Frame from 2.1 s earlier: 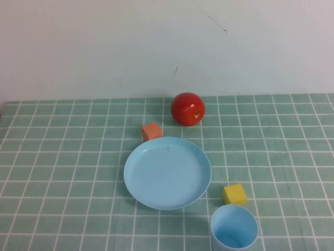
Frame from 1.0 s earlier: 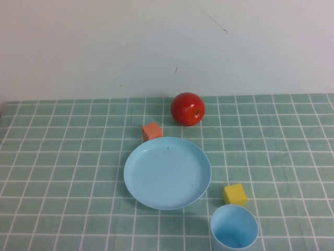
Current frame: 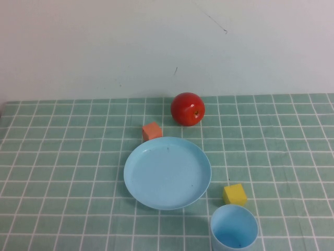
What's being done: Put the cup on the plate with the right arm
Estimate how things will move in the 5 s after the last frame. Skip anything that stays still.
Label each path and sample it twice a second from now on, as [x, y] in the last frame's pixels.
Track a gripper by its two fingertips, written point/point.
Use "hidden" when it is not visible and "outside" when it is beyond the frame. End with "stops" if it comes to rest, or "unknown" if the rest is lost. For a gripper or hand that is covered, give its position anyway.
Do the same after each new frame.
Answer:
light blue cup: [234, 233] [234, 233] [234, 233] [234, 233] [234, 233] [234, 233] [234, 233] [234, 233] [231, 228] [228, 221] [211, 198]
robot's right gripper: outside outside outside outside outside [281, 186]/[283, 181] [256, 199]/[263, 179] [244, 218]/[251, 201] [233, 213]/[239, 200] [237, 222]/[239, 218] [204, 131]/[204, 130]

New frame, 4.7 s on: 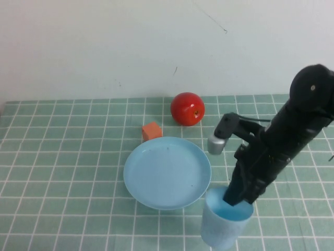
light blue cup: [226, 218] [201, 185] [175, 152] stops
robot's right gripper: [229, 200]/[230, 199] [188, 121]/[189, 120] [179, 139]/[180, 137] [173, 127]/[181, 116] [255, 2]/[255, 2] outside outside outside outside outside outside

